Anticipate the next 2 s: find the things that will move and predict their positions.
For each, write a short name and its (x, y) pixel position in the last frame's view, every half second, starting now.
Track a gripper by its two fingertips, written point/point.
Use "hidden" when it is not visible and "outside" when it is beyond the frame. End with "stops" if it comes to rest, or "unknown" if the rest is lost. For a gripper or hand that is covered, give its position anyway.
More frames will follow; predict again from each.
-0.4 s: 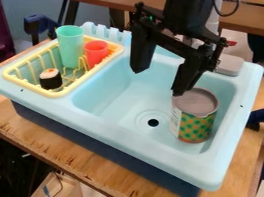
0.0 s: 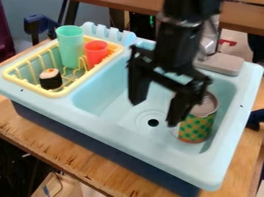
green and orange patterned can: (194, 116) (194, 116) (194, 116) (201, 108) (205, 103)
black robot gripper: (136, 103)/(172, 125) (140, 112)/(173, 128) (153, 118)/(185, 133) (168, 111)/(199, 127) (177, 106)/(208, 124)

